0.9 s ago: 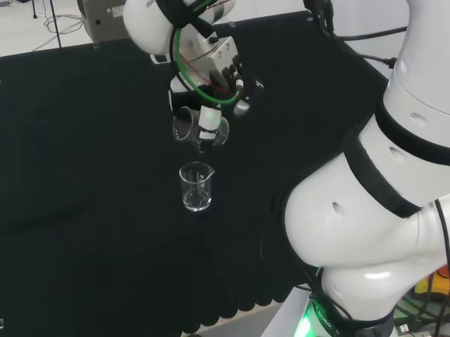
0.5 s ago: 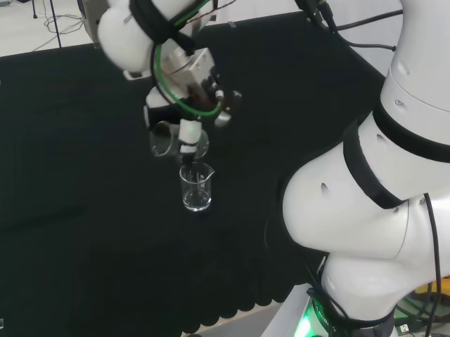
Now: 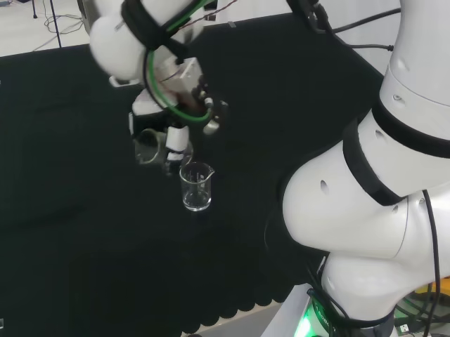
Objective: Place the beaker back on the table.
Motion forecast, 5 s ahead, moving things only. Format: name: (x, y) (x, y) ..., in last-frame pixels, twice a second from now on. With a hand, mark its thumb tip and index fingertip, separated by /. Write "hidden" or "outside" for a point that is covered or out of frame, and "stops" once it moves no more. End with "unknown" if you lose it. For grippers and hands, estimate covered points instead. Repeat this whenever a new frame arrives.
clear glass beaker: (163, 149) (200, 129) (220, 118) (215, 119) (211, 120) (209, 120) (208, 121) (207, 122) (208, 123) (206, 123) (204, 123)
robot hand: (171, 172)/(137, 139) (201, 150)/(180, 115) (216, 137)/(204, 100) (210, 137)/(200, 100) (204, 137)/(197, 101) (202, 136)/(197, 101) (199, 134)/(197, 102) (198, 134)/(199, 103) (198, 135)/(200, 106) (196, 134)/(199, 104) (197, 133)/(195, 104)

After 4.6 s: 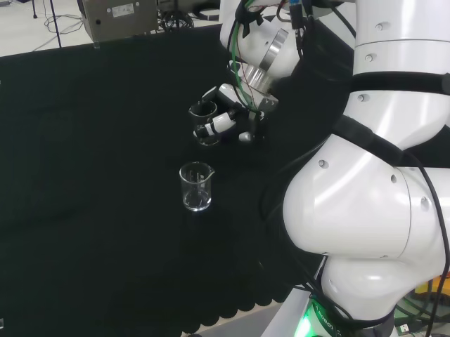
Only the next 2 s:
robot hand: (195, 133)/(198, 104) (197, 133)/(194, 104) (198, 132)/(189, 104) (199, 128)/(189, 99) (202, 108)/(190, 74)

